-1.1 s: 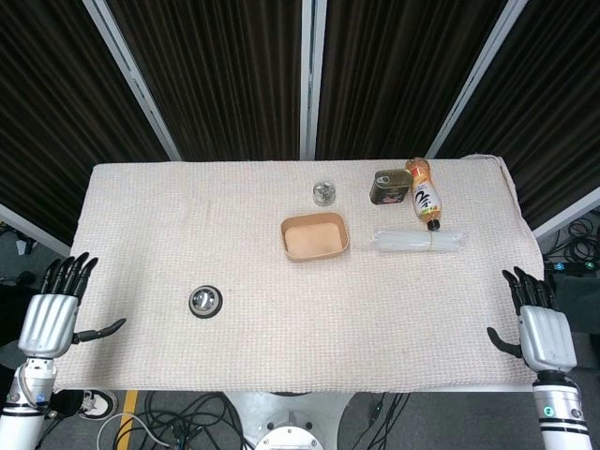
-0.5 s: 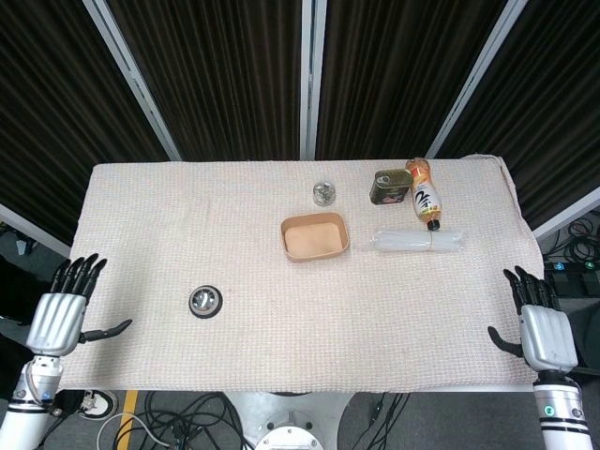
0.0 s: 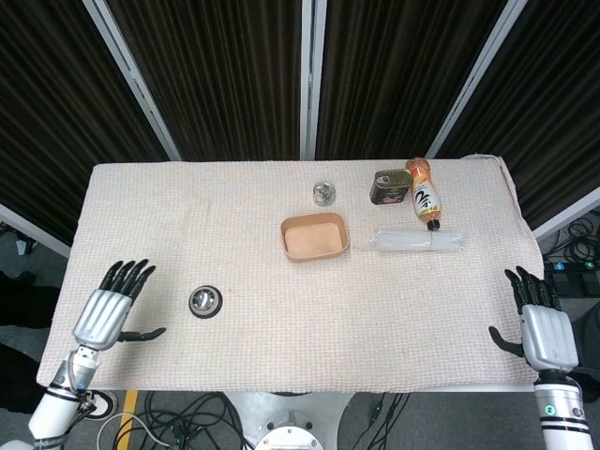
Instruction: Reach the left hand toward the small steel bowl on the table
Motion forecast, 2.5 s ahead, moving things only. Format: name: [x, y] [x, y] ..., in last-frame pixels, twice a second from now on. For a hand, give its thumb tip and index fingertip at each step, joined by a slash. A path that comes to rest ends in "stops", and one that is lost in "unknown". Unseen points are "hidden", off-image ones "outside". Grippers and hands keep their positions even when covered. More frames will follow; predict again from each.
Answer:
left robot hand: [165, 329]/[155, 267] [188, 326]/[198, 270] [217, 334]/[217, 278] [224, 336]/[221, 284] [222, 336]/[219, 284] [222, 338]/[219, 289]

